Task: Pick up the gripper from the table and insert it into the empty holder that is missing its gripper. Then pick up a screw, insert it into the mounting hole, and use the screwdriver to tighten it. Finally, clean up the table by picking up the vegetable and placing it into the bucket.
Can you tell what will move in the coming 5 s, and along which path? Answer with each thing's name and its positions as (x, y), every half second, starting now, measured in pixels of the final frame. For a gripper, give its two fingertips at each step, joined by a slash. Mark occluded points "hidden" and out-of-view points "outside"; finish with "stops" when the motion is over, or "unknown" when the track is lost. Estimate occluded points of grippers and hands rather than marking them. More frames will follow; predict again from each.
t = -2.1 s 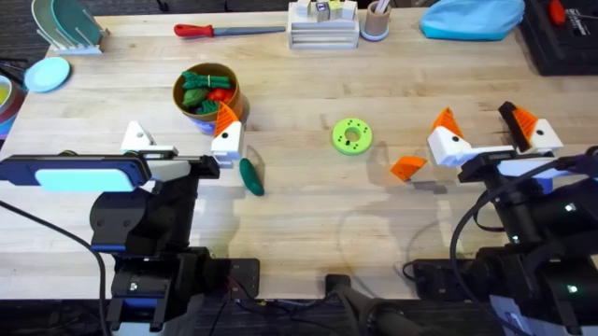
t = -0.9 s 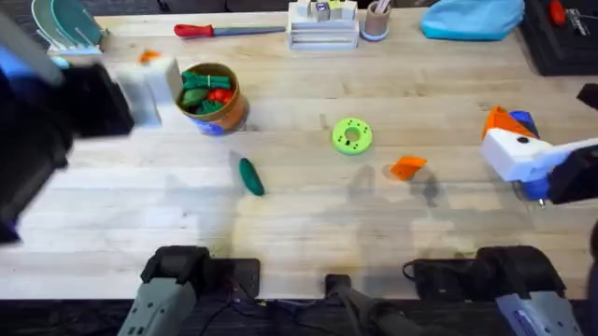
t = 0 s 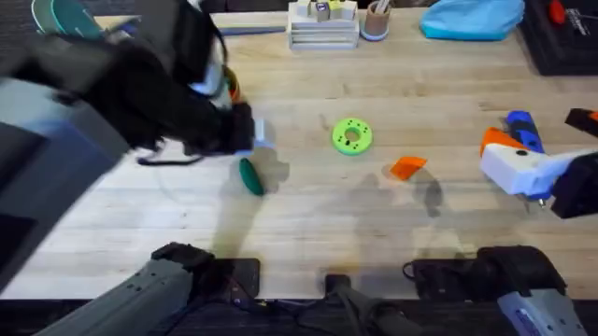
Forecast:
left gripper: (210, 107)/(262, 135) (226, 95)/(286, 118) (261, 9)/(346, 29) (258, 6)/(347, 26) (250, 43)/(339, 78) (245, 102)/(328, 143) (244, 123)/(320, 160) stops
right gripper: (490, 128)/(569, 115) (487, 132)/(565, 121) (480, 148)/(556, 138) (472, 171)/(543, 161) (472, 171)/(543, 161) (472, 171)/(543, 161) (472, 171)/(543, 161) (471, 165)/(541, 154) (464, 135)/(531, 116) (409, 159)/(448, 136) (398, 169)/(434, 147)

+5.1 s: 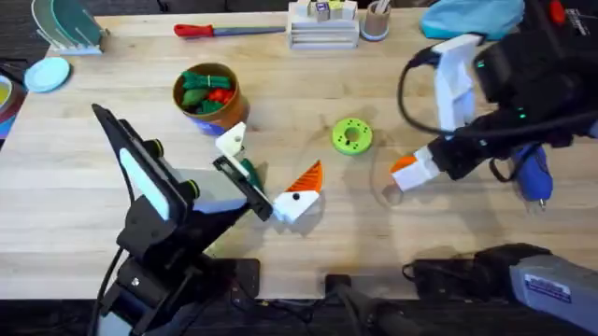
orange gripper finger: (407, 167) (407, 167) (406, 164) (375, 118) (321, 72) (272, 129) (265, 132) (259, 134) (255, 137) stops
right gripper: (395, 171)/(431, 149) (403, 171)/(417, 159) (400, 165)/(411, 159) (366, 117)/(374, 119) (311, 70)/(316, 81) (262, 127)/(268, 139) (256, 130)/(262, 141) (250, 132)/(256, 143) (246, 135)/(251, 147) stops

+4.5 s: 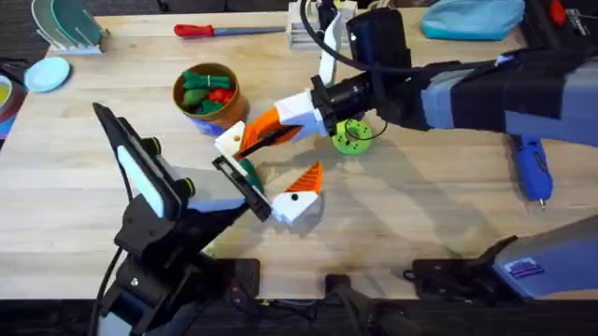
orange gripper finger: (252, 138) (253, 138) (253, 138) (256, 140) (270, 147) (273, 149) (276, 150) stops
left gripper: (243, 121)/(320, 161) (244, 122)/(320, 163) (245, 123)/(320, 163) (248, 125)/(323, 167) (263, 134)/(333, 183) (279, 138)/(334, 186) (295, 142)/(336, 190) (305, 145)/(336, 192) stops
right gripper: (243, 136)/(249, 147) (244, 135)/(251, 145) (246, 133)/(253, 144) (247, 133)/(256, 147) (251, 133)/(268, 148) (271, 101)/(290, 118) (291, 69)/(312, 88) (314, 62)/(343, 75) (342, 93)/(387, 87) (355, 120)/(399, 106) (344, 141)/(363, 134)

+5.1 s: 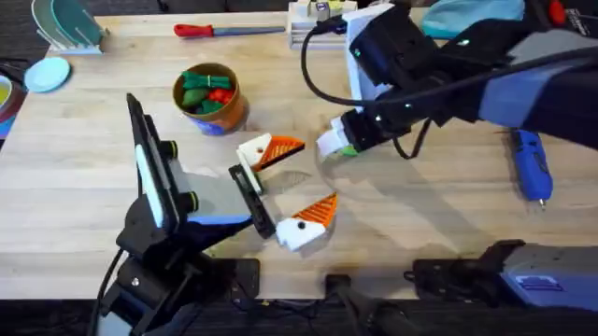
right gripper: (342, 146)/(356, 140) (346, 142)/(357, 137) (349, 138)/(359, 134) (353, 133)/(360, 131) (313, 122)/(320, 119) (276, 119)/(283, 116) (260, 146)/(267, 143) (260, 149)/(267, 147) (259, 149)/(266, 147) stops

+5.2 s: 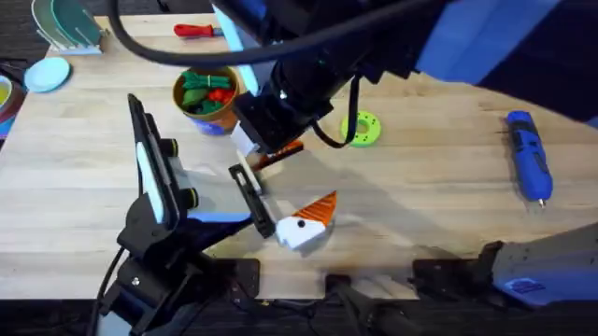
orange gripper finger: (278, 151) (278, 151) (278, 151) (282, 158) (289, 169) stops
small black screw: hidden (261, 149) (261, 149) (265, 158) (271, 170) stops
blue electric screwdriver: (530, 158) (530, 158) (530, 158) (530, 158) (530, 158) (530, 158) (530, 158) (530, 158) (530, 158) (541, 128) (560, 77)
left gripper: (304, 145)/(336, 190) (305, 146)/(336, 191) (305, 145)/(336, 191) (309, 152)/(329, 181) (316, 162)/(317, 166) stops
right gripper: (253, 151)/(269, 145) (254, 133)/(286, 119) (353, 156)/(388, 137) (418, 179)/(453, 157) (430, 168)/(462, 146) (453, 127)/(491, 118) (497, 126)/(549, 133) (503, 134)/(553, 137) (500, 140)/(549, 141) (517, 110)/(558, 114) (550, 56)/(579, 66)

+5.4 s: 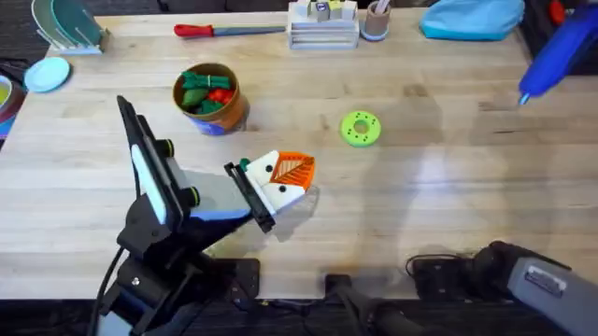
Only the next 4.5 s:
blue electric screwdriver: (575, 37) (472, 49) (368, 60) (265, 71) (267, 74) (269, 77) (271, 79) (331, 83) (391, 86) (439, 89)
right gripper: (577, 13)/(596, 28) (465, 29)/(482, 29) (354, 45)/(368, 29) (243, 61)/(254, 30) (245, 65)/(256, 35) (247, 70)/(258, 40) (249, 75)/(261, 45) (312, 82)/(327, 57) (375, 89)/(393, 69) (426, 94)/(446, 78)

